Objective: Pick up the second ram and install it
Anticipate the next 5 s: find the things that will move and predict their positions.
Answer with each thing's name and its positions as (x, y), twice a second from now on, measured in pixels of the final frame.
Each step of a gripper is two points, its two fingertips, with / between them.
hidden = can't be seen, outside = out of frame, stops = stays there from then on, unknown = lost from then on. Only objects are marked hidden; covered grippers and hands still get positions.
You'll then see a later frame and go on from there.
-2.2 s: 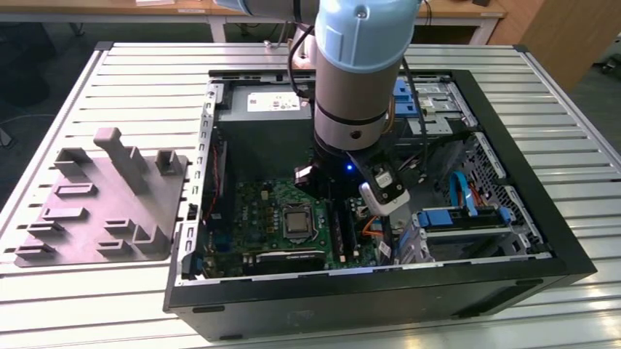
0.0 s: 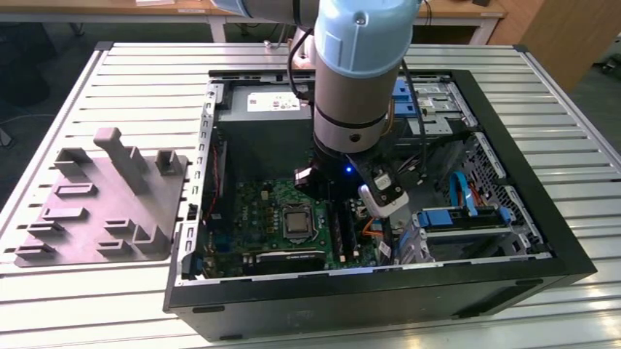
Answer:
gripper: (337, 211)/(337, 211) (337, 211)/(336, 211) (337, 211)/(336, 211) (338, 211)/(335, 212) (339, 211)/(334, 212) (340, 209)/(335, 209) (341, 205)/(335, 206) (342, 201)/(336, 202) (343, 197)/(337, 197) stops

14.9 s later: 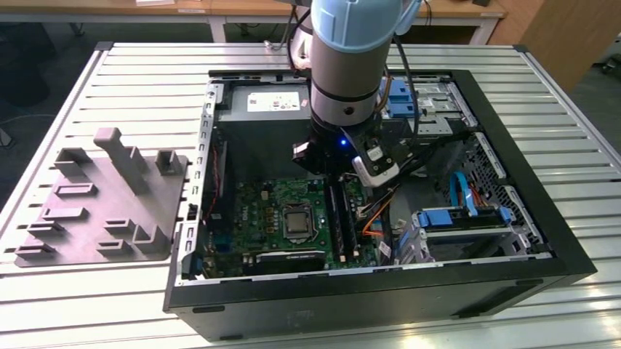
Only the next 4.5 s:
gripper: (333, 185)/(333, 185) (334, 182)/(334, 182) (334, 179)/(334, 179) (335, 179)/(334, 179) (335, 185)/(335, 185) (336, 191)/(336, 191) (338, 198)/(337, 198) (339, 204)/(338, 204) (339, 209)/(339, 209) (340, 213)/(340, 213)

